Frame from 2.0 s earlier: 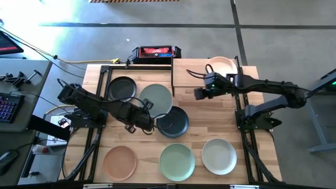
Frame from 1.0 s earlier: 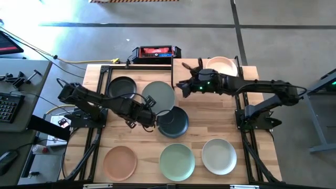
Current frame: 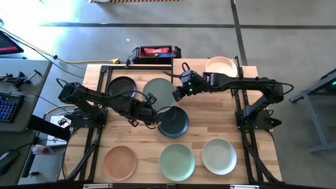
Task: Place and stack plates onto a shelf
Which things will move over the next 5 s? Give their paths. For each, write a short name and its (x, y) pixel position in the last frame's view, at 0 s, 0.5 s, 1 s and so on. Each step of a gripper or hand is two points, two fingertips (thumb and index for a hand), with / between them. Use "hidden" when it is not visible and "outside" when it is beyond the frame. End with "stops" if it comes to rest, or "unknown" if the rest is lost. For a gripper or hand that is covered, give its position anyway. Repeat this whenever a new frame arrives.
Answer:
grey-green plate: (160, 95) (161, 94) (162, 96) (168, 93) (180, 86) (203, 72) (217, 70) (221, 67) (224, 64) (223, 65) (221, 65)
robot's left gripper: (149, 108)/(149, 108) (152, 108)/(152, 108) (152, 108)/(151, 109) (152, 106)/(151, 110) (152, 103)/(151, 107) stops
robot's right gripper: (174, 92)/(177, 90) (176, 92)/(177, 92) (176, 92)/(176, 92) (179, 91)/(179, 91) (195, 82)/(195, 82) (220, 73)/(220, 73) (232, 72)/(232, 72) (232, 76)/(232, 76) (237, 73)/(237, 73) (236, 73)/(236, 73) (235, 72)/(235, 72)

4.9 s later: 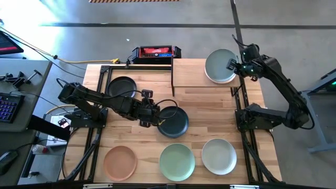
robot's left gripper: (154, 103)/(154, 107) (154, 103)/(154, 107) (154, 103)/(154, 107) (155, 103)/(154, 107) (153, 103)/(153, 107) (142, 110)/(143, 114) (134, 122)/(135, 126) (125, 133)/(124, 137) (127, 143)/(126, 147) (130, 147)/(129, 151) (130, 146)/(128, 150)
robot's right gripper: (235, 72)/(235, 72) (234, 72)/(234, 72) (234, 72)/(234, 72) (232, 72)/(235, 74) (222, 84)/(225, 85) (213, 101)/(215, 101) (203, 115)/(205, 114) (194, 127)/(196, 125) (189, 130)/(191, 128) stops

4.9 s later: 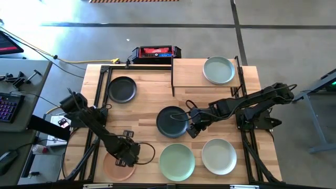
terracotta plate: (120, 163) (120, 163) (120, 162) (121, 160) (133, 136) (141, 117) (150, 99) (155, 88) (159, 85) (162, 84) (163, 87)
hand on the left: outside outside outside (13, 11)/(14, 14) outside (50, 106)/(49, 109) (63, 121)/(63, 125) (63, 121)/(62, 126) (61, 121)/(60, 125) (59, 120)/(58, 125) (57, 120)/(57, 124)
hand on the right: outside outside outside (73, 6)/(76, 7) (70, 45)/(73, 46) (52, 77)/(55, 79) (48, 79)/(51, 81) stops
robot's left gripper: (129, 147)/(128, 151) (130, 146)/(129, 150) (131, 150)/(131, 150) (127, 142)/(127, 142) (130, 119)/(130, 119) (133, 102)/(133, 102) (136, 87)/(136, 87) (141, 78)/(141, 78) (145, 76)/(145, 76) (146, 77)/(147, 78) (150, 81)/(152, 83)
robot's right gripper: (189, 132)/(192, 130) (189, 132)/(191, 130) (189, 132)/(191, 130) (186, 132)/(188, 130) (175, 131)/(176, 128) (169, 106)/(170, 103) (170, 90)/(172, 87) (171, 87)/(174, 83) (174, 82)/(176, 80) (175, 81)/(175, 81) (176, 84)/(176, 84)

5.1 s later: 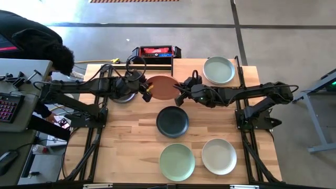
terracotta plate: (163, 88) (180, 78) (208, 72) (232, 69) (230, 68) (228, 66) (225, 67) (223, 67) (220, 68) stops
hand on the left: (57, 120)/(56, 124) (58, 116)/(58, 123) (58, 99)/(59, 105) (58, 67)/(59, 71) (57, 58)/(57, 63) (57, 50)/(55, 55) (55, 50)/(52, 55) (79, 27)/(74, 30) (99, 26)/(95, 29) (124, 19)/(122, 23) (144, 32)/(142, 37)
hand on the right: (47, 79)/(50, 81) (47, 79)/(50, 81) (48, 79)/(50, 81) outside outside (52, 22)/(57, 21) (43, 8)/(46, 9) outside outside outside outside
robot's right gripper: (176, 84)/(176, 84) (193, 76)/(193, 76) (223, 72)/(224, 72) (247, 76)/(247, 76) (234, 75)/(234, 75) (234, 76)/(234, 77) (230, 78)/(230, 78) (226, 77)/(226, 77) (225, 76)/(225, 78) (223, 76)/(224, 79) (223, 78)/(224, 81)

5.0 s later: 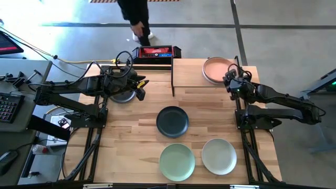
hand on the left: (143, 30)/(142, 36) (155, 51)/(152, 54) (157, 52)/(154, 55) (158, 52)/(155, 55) (159, 51)/(156, 55) outside outside outside outside outside outside
robot's right gripper: (223, 77)/(224, 80) (222, 80)/(223, 83) (225, 82)/(226, 85) (222, 84)/(224, 87) (227, 85)/(229, 87) (222, 87)/(225, 89) (223, 85)/(226, 87) (224, 85)/(227, 86) (210, 88)/(213, 88) (209, 84)/(212, 85) (211, 82)/(214, 83)

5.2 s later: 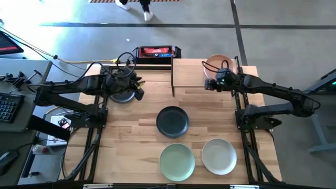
robot's left gripper: (142, 78)/(145, 81) (134, 89)/(137, 92) (137, 95)/(140, 97) (134, 96)/(137, 98) (131, 96)/(134, 98) (131, 94)/(134, 96) (133, 94)/(134, 95) stops
robot's right gripper: (207, 85)/(210, 85) (195, 93)/(197, 92) stops

